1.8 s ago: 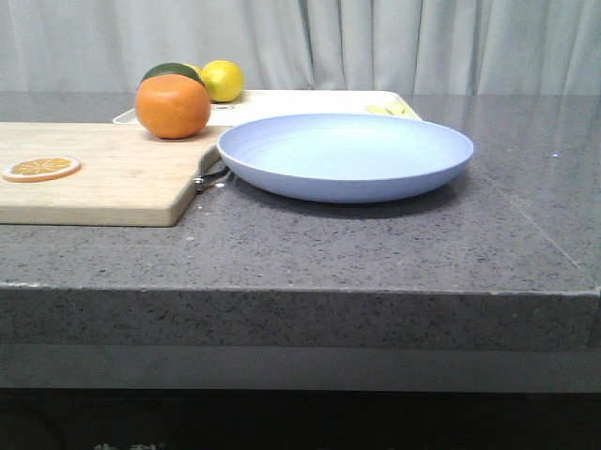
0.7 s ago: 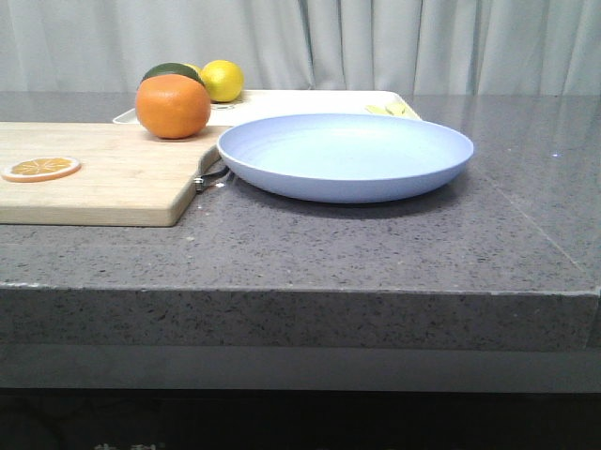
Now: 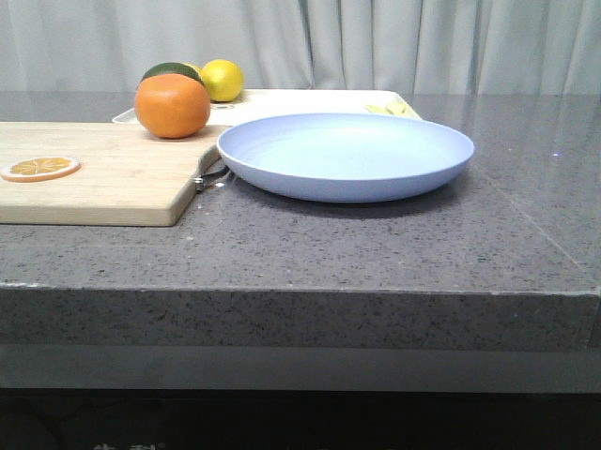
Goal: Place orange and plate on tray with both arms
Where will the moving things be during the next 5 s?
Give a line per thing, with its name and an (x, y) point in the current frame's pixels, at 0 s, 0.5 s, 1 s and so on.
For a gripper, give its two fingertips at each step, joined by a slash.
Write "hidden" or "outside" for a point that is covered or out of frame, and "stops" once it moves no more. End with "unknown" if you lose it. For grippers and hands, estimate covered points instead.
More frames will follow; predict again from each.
orange: (173, 107) (173, 107) (173, 107) (173, 107) (173, 107) (173, 107) (173, 107) (173, 107) (178, 97) (200, 52) (296, 82)
robot's left gripper: outside outside outside outside outside outside (149, 18)/(207, 19) (162, 64)/(219, 62) (171, 84)/(224, 82) (175, 58)/(223, 54) (332, 20)/(390, 14)

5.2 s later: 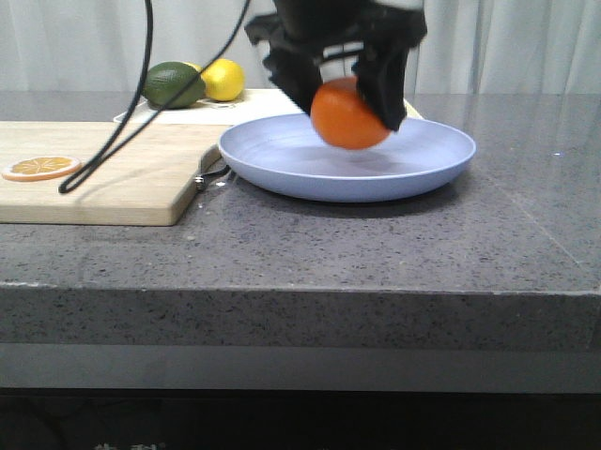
orange: (351, 113) (346, 129) stops
robot's left gripper: (360, 77)/(417, 76) (354, 99)/(422, 102) (339, 35)/(413, 31) outside outside outside stops
robot's right gripper: outside outside outside outside outside outside outside (569, 21)/outside (415, 107)/(474, 120) (418, 131)/(451, 139) (436, 137)/(440, 138)

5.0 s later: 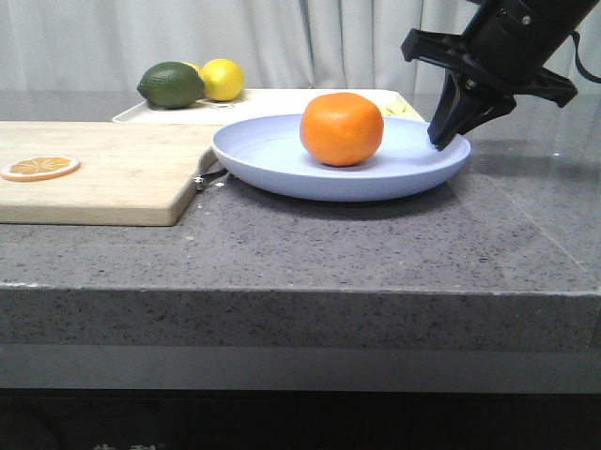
orange: (342, 129) (310, 83) (259, 29) (273, 43) (277, 57) (278, 73) (272, 83) (266, 85) stops
light blue plate: (341, 157) (327, 107) (266, 53) (271, 63) (275, 73) (281, 89) (281, 99) stops
robot's right gripper: (435, 138)/(440, 139) (426, 66)/(431, 68) (363, 47)/(367, 50) (354, 64)/(357, 67) (355, 82)/(358, 85) (361, 78)/(365, 81) (354, 69)/(371, 86) (415, 5)/(415, 6) outside outside outside

